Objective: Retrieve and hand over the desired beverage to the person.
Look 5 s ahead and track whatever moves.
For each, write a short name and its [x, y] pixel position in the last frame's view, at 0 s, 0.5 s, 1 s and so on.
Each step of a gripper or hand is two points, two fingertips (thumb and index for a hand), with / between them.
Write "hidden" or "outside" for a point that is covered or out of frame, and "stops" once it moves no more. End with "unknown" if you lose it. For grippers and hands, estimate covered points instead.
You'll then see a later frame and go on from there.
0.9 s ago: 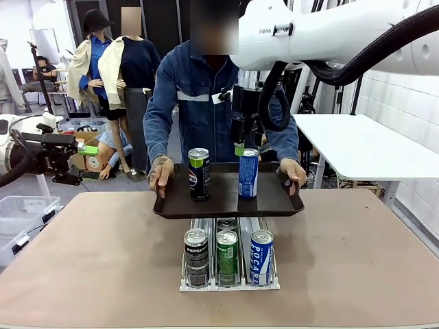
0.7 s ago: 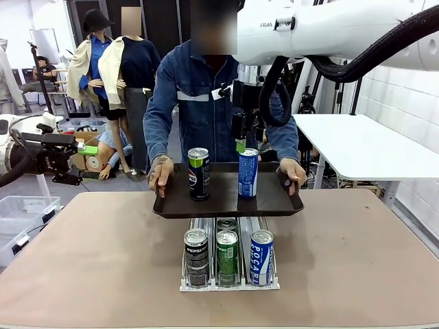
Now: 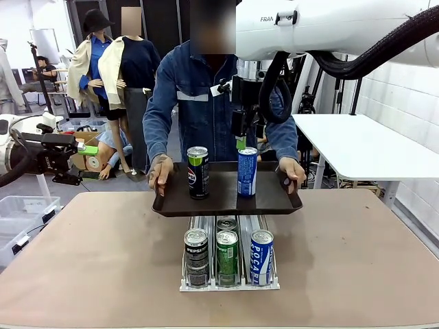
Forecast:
dark brown tray: [227, 188] [226, 188] [226, 188] [232, 175] [254, 153] [285, 130] [315, 116] [329, 114] [346, 125] [352, 135] [352, 135]
black and lime Pepsi can: [198, 173] [198, 173] [198, 173] [204, 159] [234, 137] [279, 115] [313, 102] [331, 103] [350, 119] [361, 128] [361, 128]
blue Pocari Sweat can: [247, 172] [246, 172] [246, 172] [251, 160] [271, 136] [301, 112] [318, 100] [328, 101] [341, 115] [350, 123] [350, 123]
hand on the left: [161, 184]/[162, 195] [161, 184]/[162, 195] [161, 184]/[162, 195] [168, 170]/[168, 181] [203, 149]/[203, 159] [254, 129]/[255, 138] [301, 117]/[302, 125] [330, 118]/[327, 124] [354, 132]/[350, 138] [366, 141]/[361, 147] [347, 147]/[341, 154]
hand on the right: [294, 179]/[289, 193] [293, 178]/[289, 192] [293, 179]/[289, 192] [295, 166]/[292, 180] [306, 142]/[303, 153] [319, 115]/[317, 123] [314, 100]/[317, 105] [321, 101]/[320, 105] [331, 114]/[331, 119] [338, 124]/[338, 128] [335, 124]/[336, 129]
robot's right gripper: [261, 137]/[242, 147] [261, 137]/[242, 147] [261, 137]/[242, 147] [268, 129]/[247, 134] [296, 136]/[275, 136] [314, 158]/[297, 154] [334, 170]/[322, 162] [340, 177]/[334, 169] [344, 177]/[341, 168] stops

